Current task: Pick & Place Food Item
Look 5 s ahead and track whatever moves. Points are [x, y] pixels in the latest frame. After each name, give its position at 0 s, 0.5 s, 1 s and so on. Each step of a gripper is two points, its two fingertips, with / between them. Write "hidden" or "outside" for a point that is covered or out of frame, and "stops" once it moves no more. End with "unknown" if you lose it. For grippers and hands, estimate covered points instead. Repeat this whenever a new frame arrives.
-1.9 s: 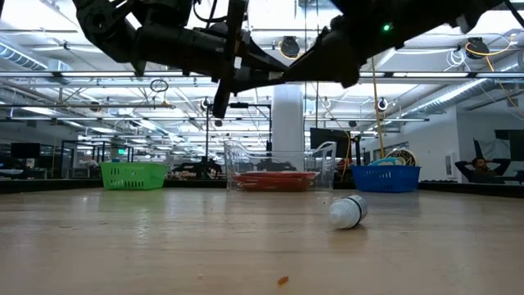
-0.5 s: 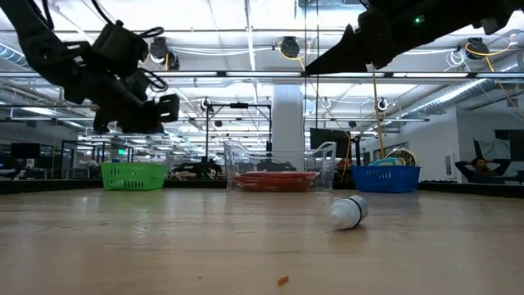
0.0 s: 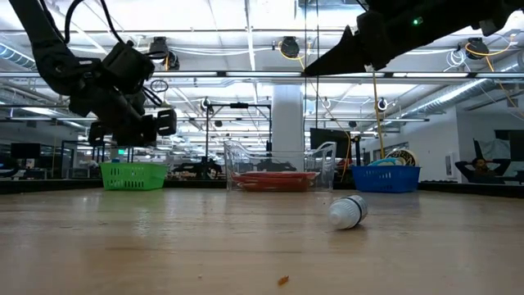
small white-capped bottle: [348, 211] [348, 211] [348, 211] [348, 212] [348, 212] [326, 205] [290, 157] [255, 103] [256, 104] [256, 105] [254, 101]
robot's left gripper: [151, 144]/[157, 143] [148, 146]/[158, 144] [186, 119]/[194, 112] [194, 91]/[199, 78] [195, 95]/[199, 82] [195, 95]/[199, 82] [198, 96]/[202, 81] [218, 105]/[222, 86] [253, 105]/[259, 86] [264, 111]/[270, 92] [264, 107]/[267, 99]
robot's right gripper: [307, 72]/[311, 71] [311, 79]/[315, 78] [314, 66]/[310, 70] [365, 136]/[330, 146] [372, 219]/[327, 213] [350, 215]/[332, 211] [278, 156]/[275, 153] [258, 107]/[260, 105] stops

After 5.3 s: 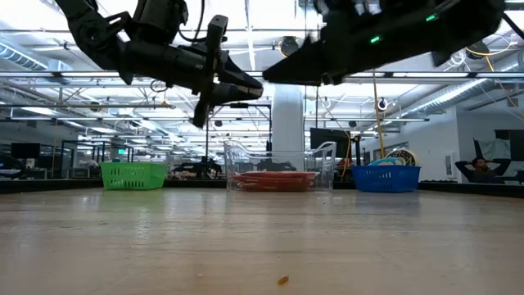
small white-capped bottle: [250, 91] [194, 106] [160, 126] [142, 147] hidden hidden hidden hidden hidden hidden hidden
robot's left gripper: [260, 92]/[261, 86] [208, 103]/[211, 100] [161, 130]/[166, 129] [140, 153]/[145, 152] [134, 155]/[142, 153] [145, 149]/[157, 146] [126, 78]/[132, 71] [87, 39]/[84, 24] [123, 66]/[118, 52] [127, 59]/[117, 45] [124, 69]/[113, 58]
robot's right gripper: [264, 79]/[268, 81] [295, 72]/[297, 75] [301, 72]/[302, 76] [301, 72]/[302, 76] [300, 69]/[302, 73] [300, 69]/[302, 73] [322, 60]/[320, 62] [377, 21]/[372, 30] [375, 24]/[371, 33] [375, 24]/[371, 34] [381, 30]/[377, 41]

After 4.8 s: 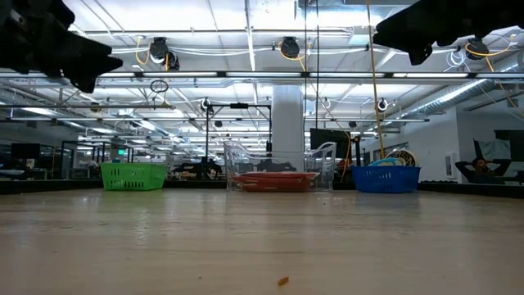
robot's right gripper: [376, 27]/[372, 37] [398, 19]/[389, 32] [410, 23]/[402, 34] [400, 39]/[397, 48] [398, 62]/[395, 68] [402, 88]/[397, 92] [407, 112]/[401, 115] stops

